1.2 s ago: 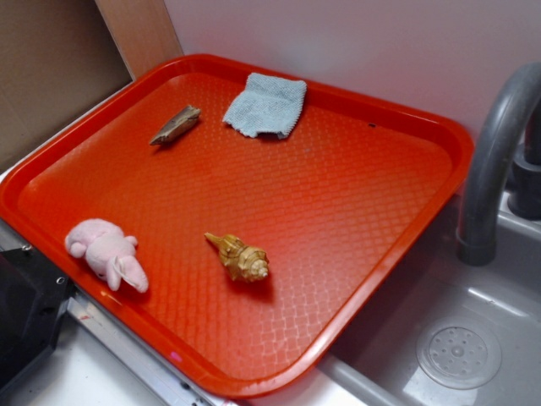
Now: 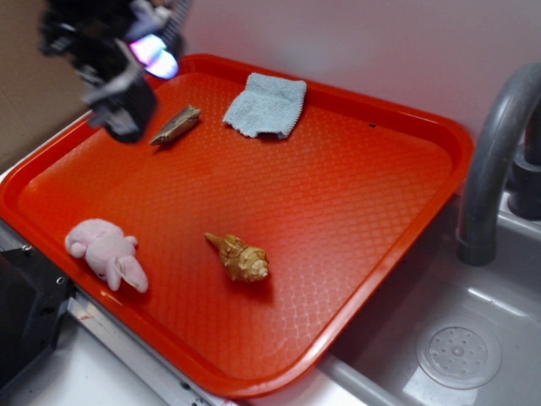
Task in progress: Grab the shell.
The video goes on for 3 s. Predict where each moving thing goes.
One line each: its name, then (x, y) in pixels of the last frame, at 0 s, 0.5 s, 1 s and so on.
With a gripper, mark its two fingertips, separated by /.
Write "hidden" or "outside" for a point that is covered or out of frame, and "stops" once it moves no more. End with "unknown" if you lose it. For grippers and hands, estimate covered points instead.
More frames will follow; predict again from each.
tan spiral seashell: (241, 258) (241, 258) (241, 258) (241, 258) (237, 260) (156, 151) (108, 85)
robot's right gripper: (178, 67)/(158, 114) (258, 148)/(221, 198) (272, 212)/(228, 263) (280, 256)/(234, 307) (273, 267)/(243, 306) (210, 166)/(198, 209) (82, 37)/(97, 64)

